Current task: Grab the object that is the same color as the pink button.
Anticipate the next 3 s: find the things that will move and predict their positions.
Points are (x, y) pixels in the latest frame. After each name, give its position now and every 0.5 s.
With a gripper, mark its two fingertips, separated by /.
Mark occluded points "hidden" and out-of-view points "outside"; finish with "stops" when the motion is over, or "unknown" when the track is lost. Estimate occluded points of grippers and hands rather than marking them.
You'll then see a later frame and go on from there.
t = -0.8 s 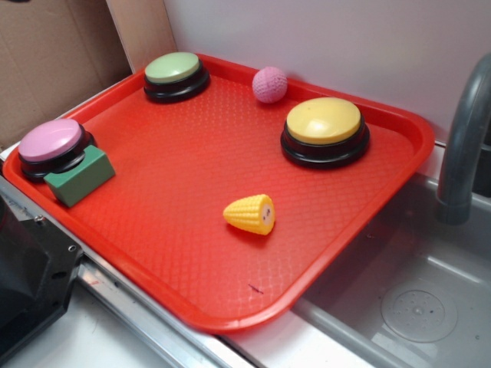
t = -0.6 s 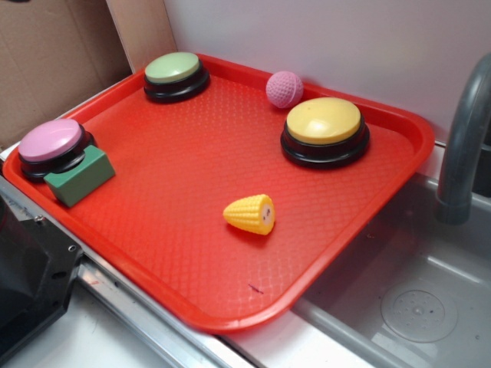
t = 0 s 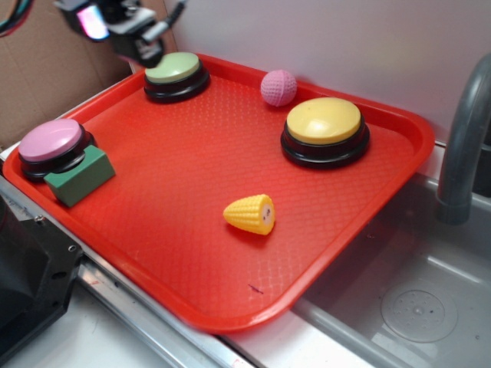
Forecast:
robot's right gripper: (110, 42)/(150, 59) (182, 53)/(225, 69) (200, 63)/(242, 81) (259, 80)/(301, 100) (258, 91)/(298, 107) (245, 104)/(274, 114) (166, 52)/(192, 61)

